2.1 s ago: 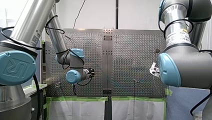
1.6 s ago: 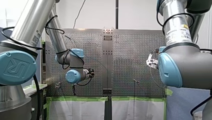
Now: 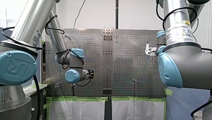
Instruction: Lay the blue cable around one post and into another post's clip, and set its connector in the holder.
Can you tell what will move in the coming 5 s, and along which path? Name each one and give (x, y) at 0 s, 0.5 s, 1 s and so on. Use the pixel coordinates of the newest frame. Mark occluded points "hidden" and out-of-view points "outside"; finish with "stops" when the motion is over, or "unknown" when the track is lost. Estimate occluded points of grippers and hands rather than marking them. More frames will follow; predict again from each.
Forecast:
robot's right gripper: (154, 52) (154, 52) (156, 51) (161, 50) (160, 50) (158, 51) stops

